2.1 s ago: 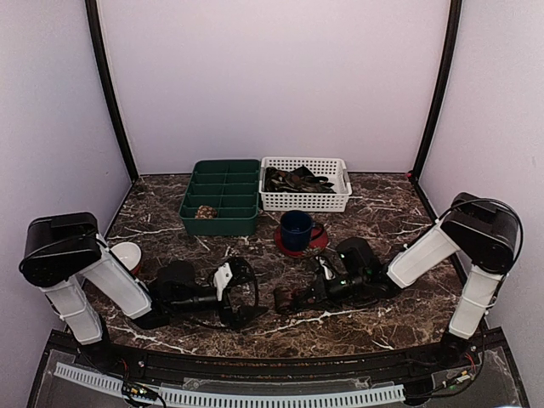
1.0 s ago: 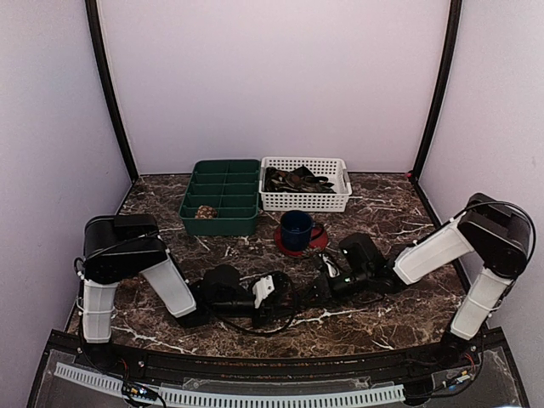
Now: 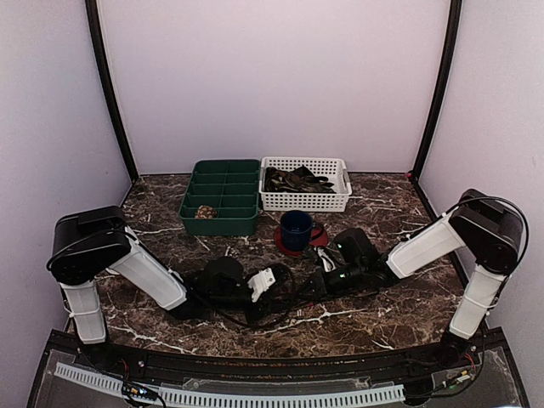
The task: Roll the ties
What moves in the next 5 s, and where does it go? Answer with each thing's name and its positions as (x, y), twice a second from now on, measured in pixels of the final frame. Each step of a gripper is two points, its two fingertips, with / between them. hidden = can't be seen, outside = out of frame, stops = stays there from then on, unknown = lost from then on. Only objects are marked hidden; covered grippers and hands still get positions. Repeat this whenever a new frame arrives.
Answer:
dark red patterned tie: (301, 298) (306, 297) (311, 295) (311, 295) (307, 295) (305, 294) (306, 293) (310, 292) stops
robot's left gripper: (282, 294)/(286, 302) (285, 294)/(289, 302) (286, 294)/(289, 302) (286, 294)/(289, 304) (278, 281)/(287, 312) (278, 279)/(290, 309) (297, 284)/(311, 307) (304, 290)/(309, 299) (299, 294)/(303, 304) (298, 295)/(302, 304) (293, 290)/(302, 314)
robot's right gripper: (299, 296)/(302, 296) (296, 293)/(304, 296) (285, 285)/(294, 288) (288, 291)/(288, 291) (296, 291)/(296, 291) (309, 292)/(309, 292) (310, 293)/(310, 293) (309, 290)/(313, 291) (302, 288)/(311, 291) (297, 288)/(298, 289) (308, 290)/(308, 290)

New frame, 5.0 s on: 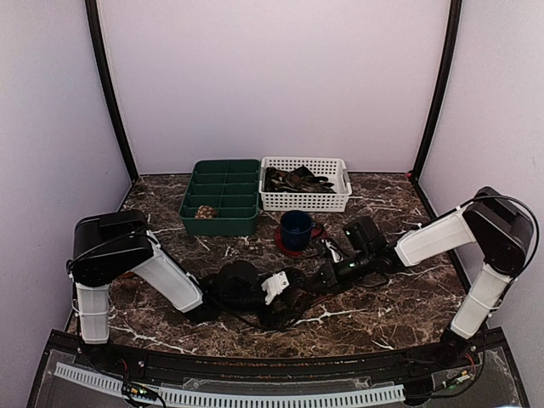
robot's left gripper: (293, 290)/(302, 313) (292, 286)/(305, 309) (307, 283)/(320, 295) (313, 291)/(319, 299) (313, 291)/(318, 301) (308, 290)/(317, 307) (298, 288)/(312, 314) (309, 282)/(327, 301) (320, 285)/(327, 293) (312, 290)/(318, 299) (312, 289)/(317, 299)
robot's right gripper: (307, 290)/(307, 290) (315, 291)/(315, 291) (316, 291)/(316, 291) (320, 288)/(326, 289) (312, 285)/(320, 288) (315, 286)/(315, 286) (325, 288)/(325, 288) (325, 288)/(325, 288) (324, 287)/(327, 287) (322, 279)/(331, 282) (314, 286)/(318, 287)

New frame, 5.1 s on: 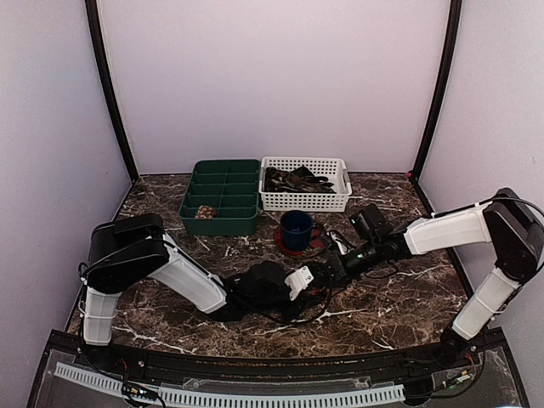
robot's left gripper: (311, 290)/(317, 300) (305, 287)/(316, 308) (309, 280)/(324, 299) (317, 285)/(322, 291) (312, 290)/(316, 297) (311, 289)/(315, 296) (311, 289)/(315, 296) (311, 290)/(315, 297) (310, 290)/(314, 297) (310, 290)/(313, 297) (299, 286)/(309, 305)
robot's right gripper: (315, 284)/(315, 284) (322, 281)/(322, 281) (324, 283)/(324, 283) (326, 280)/(330, 280) (326, 273)/(336, 277) (317, 282)/(324, 288) (310, 282)/(317, 289) (306, 282)/(316, 288) (300, 285)/(315, 288) (305, 286)/(312, 287) (305, 285)/(306, 285)

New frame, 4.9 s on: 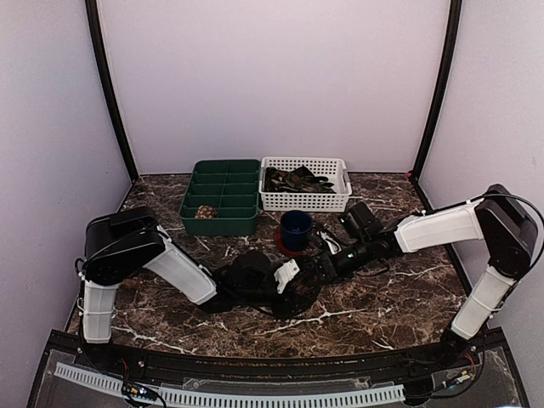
dark red patterned tie: (307, 286) (302, 290) (297, 277) (282, 233) (248, 188) (242, 203) (238, 211) stops
robot's left gripper: (305, 287)/(313, 302) (280, 281)/(297, 309) (292, 275)/(305, 296) (249, 261)/(270, 285) (219, 252)/(240, 269) (204, 249)/(224, 265) (195, 244)/(217, 258) (178, 224)/(205, 230) (181, 188)/(199, 185) (218, 197)/(227, 196) (228, 210)/(231, 210)
robot's right gripper: (307, 284)/(308, 284) (304, 284)/(305, 284) (302, 275)/(303, 275) (285, 226)/(286, 226) (252, 186)/(253, 185) (245, 201)/(245, 199) (238, 212)/(239, 210) (236, 217)/(236, 215) (236, 216)/(237, 215) (236, 216)/(236, 214) (236, 217)/(237, 207)

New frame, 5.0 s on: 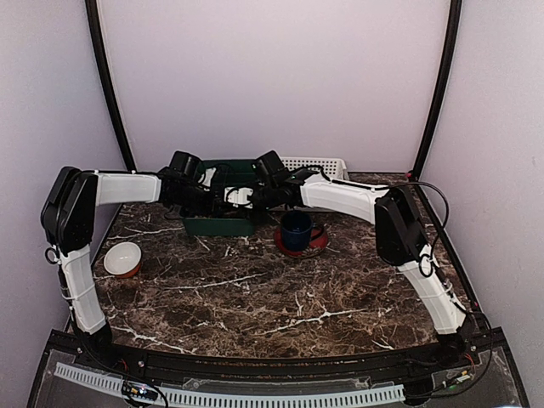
robot's left gripper: (228, 210)/(231, 210) (230, 213)/(232, 213) (231, 213)/(232, 213) (229, 210)/(234, 210) (225, 191)/(234, 191) (238, 199)/(245, 200) (238, 216)/(241, 216) (239, 214)/(244, 215) (228, 197)/(242, 201) (205, 157)/(232, 161) (202, 228)/(229, 233)
robot's right gripper: (236, 217)/(237, 207) (238, 217)/(241, 197) (243, 225)/(245, 201) (246, 220)/(250, 196) (251, 213)/(258, 188) (260, 210)/(270, 185) (272, 199)/(285, 176) (274, 198)/(288, 175) (285, 182)/(307, 155) (317, 146)/(345, 129) (335, 222)/(360, 218)

